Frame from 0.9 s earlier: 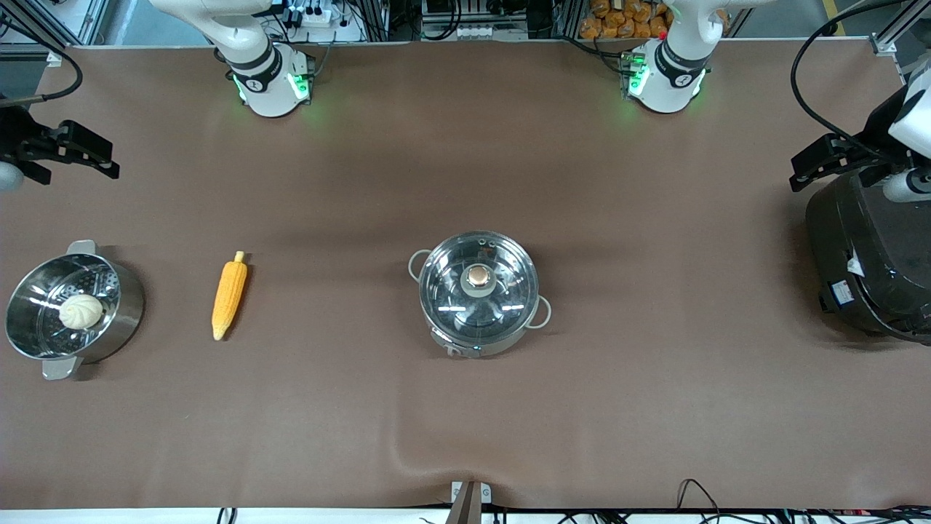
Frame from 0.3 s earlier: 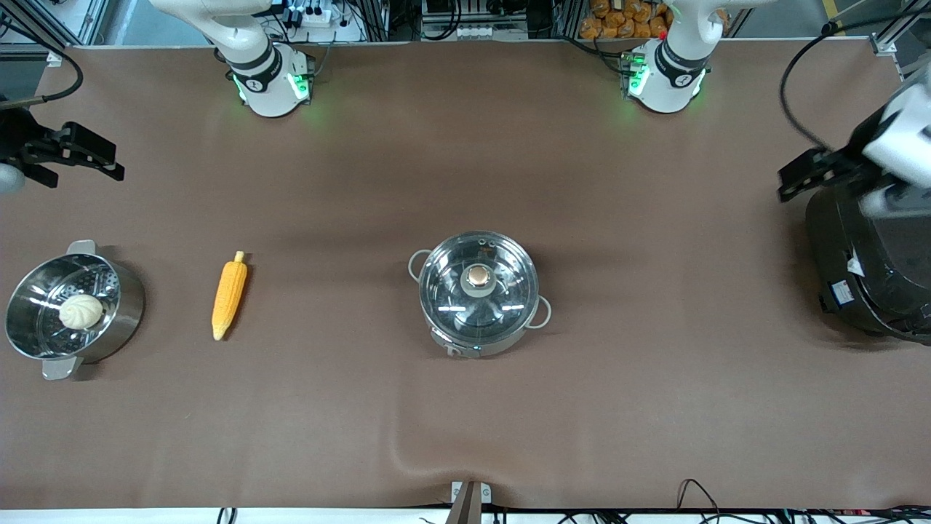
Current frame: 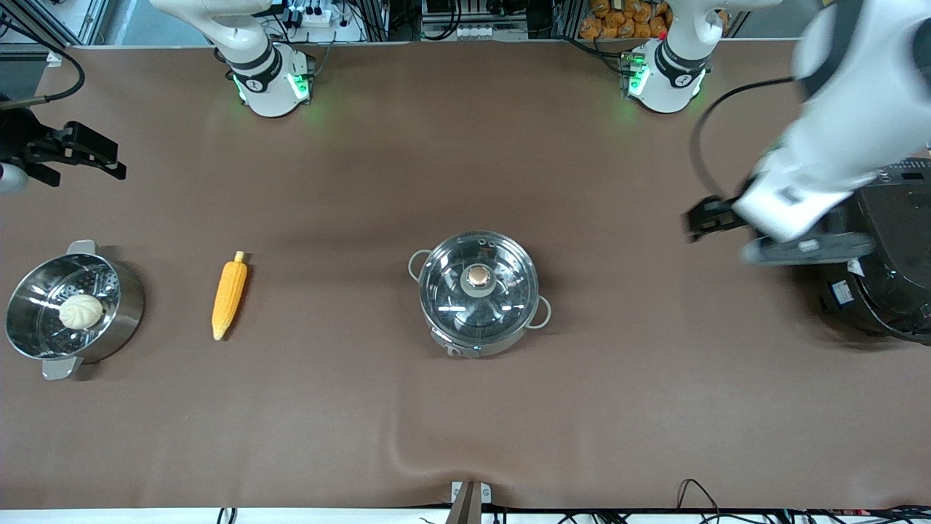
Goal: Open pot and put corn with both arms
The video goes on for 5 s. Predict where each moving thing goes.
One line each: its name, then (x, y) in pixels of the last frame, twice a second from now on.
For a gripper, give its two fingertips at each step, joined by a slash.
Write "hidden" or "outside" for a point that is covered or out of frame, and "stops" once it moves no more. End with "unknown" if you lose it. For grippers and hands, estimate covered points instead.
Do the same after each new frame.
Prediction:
yellow corn cob: (228, 295) (228, 295) (228, 295) (228, 295) (228, 295) (227, 293) (223, 286) (218, 277) (227, 259) (387, 262) (457, 278)
glass pot lid: (479, 285) (479, 285) (479, 285) (479, 285) (479, 285) (479, 285) (479, 284) (493, 282) (569, 270) (680, 268) (696, 271)
robot's left gripper: (693, 238)/(751, 235) (536, 260)/(585, 249) (481, 274)/(524, 259) (465, 280)/(506, 265) (461, 280)/(502, 266) (464, 280)/(495, 269) (465, 280)/(487, 273) (470, 276)/(493, 268) (553, 259)/(580, 249) (680, 260)/(707, 250) (712, 268)/(735, 260)
robot's right gripper: (62, 181)/(123, 174) (61, 186)/(123, 178) (84, 225)/(141, 218) (157, 271)/(202, 267) (192, 284)/(232, 281) (207, 291)/(242, 289) (217, 293)/(234, 292) (203, 271)/(216, 271) (215, 254)/(231, 252) (393, 253)/(408, 254) (474, 273)/(488, 274)

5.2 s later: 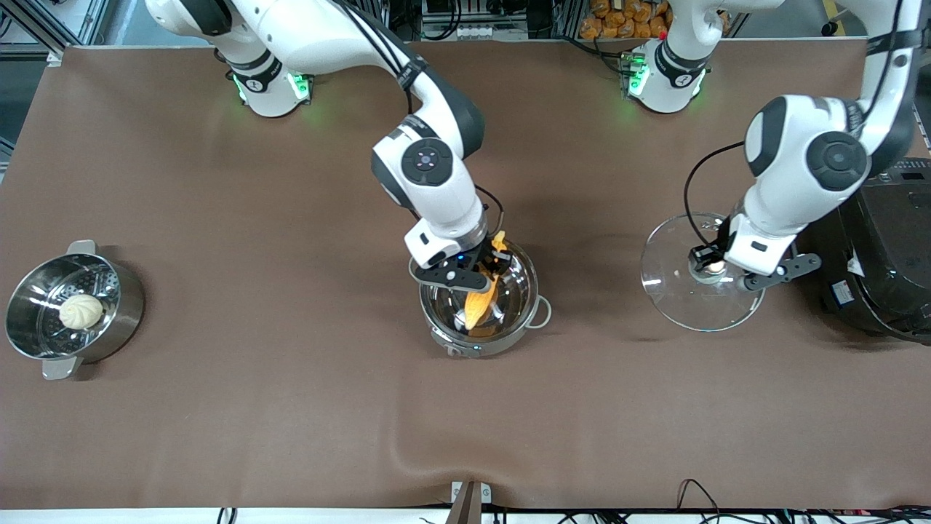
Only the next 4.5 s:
glass pot lid: (703, 272) (684, 284) (670, 296) stops
robot's left gripper: (698, 267)/(720, 260) (678, 279)/(698, 272) (665, 291)/(684, 284) (661, 303)/(693, 292) (699, 296)/(745, 280) (749, 250)/(805, 235) (784, 205)/(843, 189) (780, 206)/(839, 190) (774, 199)/(837, 192) (773, 194)/(836, 188)
robot's right gripper: (479, 275)/(492, 277) (467, 278)/(494, 283) (427, 283)/(470, 292) (300, 292)/(347, 303) (203, 257)/(255, 264) (120, 215)/(179, 214) (71, 190)/(133, 190) (70, 197)/(132, 197) (73, 197)/(133, 197) (74, 190)/(134, 189)

